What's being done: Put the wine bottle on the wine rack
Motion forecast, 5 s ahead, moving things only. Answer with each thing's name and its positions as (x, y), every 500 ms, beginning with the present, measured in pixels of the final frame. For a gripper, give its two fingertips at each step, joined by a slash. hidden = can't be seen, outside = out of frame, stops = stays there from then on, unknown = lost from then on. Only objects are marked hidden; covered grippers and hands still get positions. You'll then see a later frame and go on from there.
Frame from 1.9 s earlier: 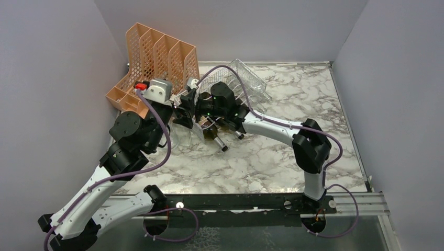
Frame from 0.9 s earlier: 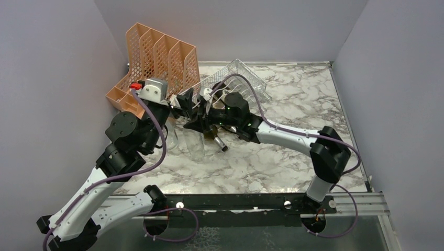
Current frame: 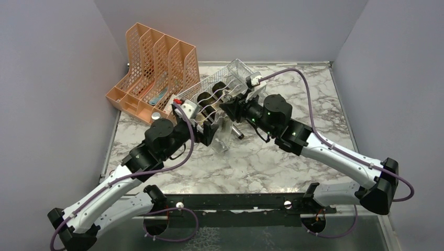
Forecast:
clear square glass bottle: (223, 129) (232, 114) (237, 111) (241, 113) (239, 117) (234, 122) (230, 125) (228, 126) (227, 126) (229, 118) (232, 105)
robot's left gripper: (199, 112)/(218, 125) (221, 116)/(236, 132) (232, 120)/(240, 130) (229, 112)/(237, 125) (229, 105)/(230, 117) (228, 106)/(224, 116) (226, 110)/(222, 120) (225, 111)/(221, 121) (225, 113)/(221, 122) (226, 107)/(221, 122) (213, 99)/(220, 119)
robot's right gripper: (221, 104)/(226, 101) (234, 95)/(239, 93) (240, 94)/(244, 92) (243, 105)/(258, 98) (252, 110)/(268, 103) (239, 125)/(254, 116) (232, 137)/(243, 128) (226, 137)/(236, 128) (223, 140)/(234, 129) (227, 134)/(235, 126) (239, 108)/(249, 103)

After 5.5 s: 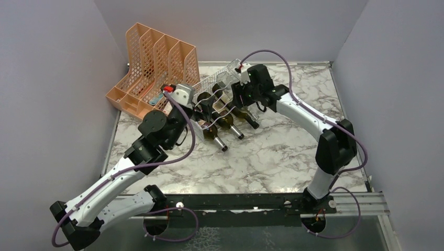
clear round bottle with silver cap: hidden hidden hidden hidden hidden (163, 130) (163, 130) (164, 131) (168, 134) (176, 138) (189, 140)
robot's left gripper: (189, 85)/(214, 96) (185, 94)/(209, 100) (185, 95)/(209, 101) (183, 93)/(208, 98) (173, 80)/(200, 85) (163, 75)/(192, 79) (157, 76)/(186, 80) (156, 76)/(185, 81) (158, 76)/(187, 81) (164, 78)/(193, 82) (174, 89)/(200, 94)
robot's right gripper: (233, 103)/(242, 98) (228, 98)/(237, 93) (228, 99)/(237, 94) (228, 99)/(240, 91) (225, 91)/(239, 82) (184, 130)/(194, 116) (160, 132)/(171, 120) (152, 127)/(157, 120) (156, 129)/(160, 123) (174, 135)/(178, 129) (197, 150)/(200, 145)

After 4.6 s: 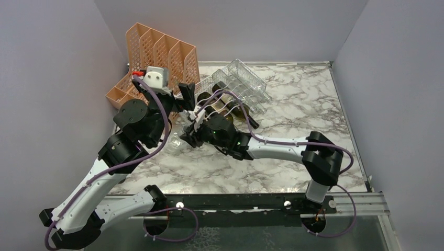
clear round bottle with silver cap: (178, 139) (194, 140) (198, 151) (200, 157) (196, 160) (193, 161) (196, 160) (202, 160) (204, 162) (203, 163) (201, 165)
robot's left gripper: (166, 79)/(194, 83) (178, 95)/(203, 100) (178, 120)/(201, 121) (172, 138)/(193, 136) (171, 145)/(192, 142) (172, 145)/(193, 141) (167, 135)/(188, 130) (154, 124)/(176, 116) (159, 128)/(181, 122) (173, 152)/(192, 147) (183, 154)/(197, 149)
robot's right gripper: (180, 138)/(184, 132) (202, 157)/(205, 151) (215, 169)/(218, 164) (222, 175)/(224, 170) (214, 175)/(218, 166) (211, 174)/(214, 169) (215, 174)/(217, 169) (218, 169)/(221, 163) (221, 171)/(223, 165) (219, 171)/(221, 165) (220, 179)/(223, 171)

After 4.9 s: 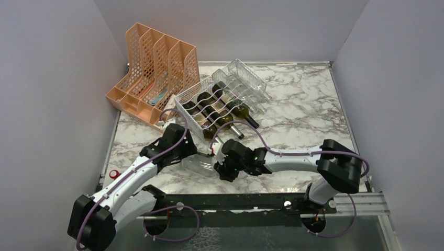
clear round bottle with silver cap: (202, 165) (199, 166) (202, 154) (206, 142) (207, 123) (215, 101) (212, 94) (212, 95) (216, 98) stops
robot's left gripper: (181, 153)/(196, 149) (184, 153)/(196, 149) (177, 141)/(196, 135) (160, 122)/(181, 114) (144, 113)/(166, 104) (147, 115)/(170, 108) (164, 120)/(186, 117) (169, 124)/(191, 124) (166, 118)/(189, 119) (163, 111)/(186, 113) (146, 104)/(172, 106)
robot's right gripper: (221, 177)/(223, 171) (219, 178)/(221, 173) (223, 178)/(225, 172) (228, 172)/(230, 167) (226, 151)/(230, 146) (221, 119)/(227, 116) (220, 118)/(226, 115) (219, 116)/(227, 112) (215, 113)/(231, 105) (226, 113)/(243, 105) (258, 120)/(277, 114)

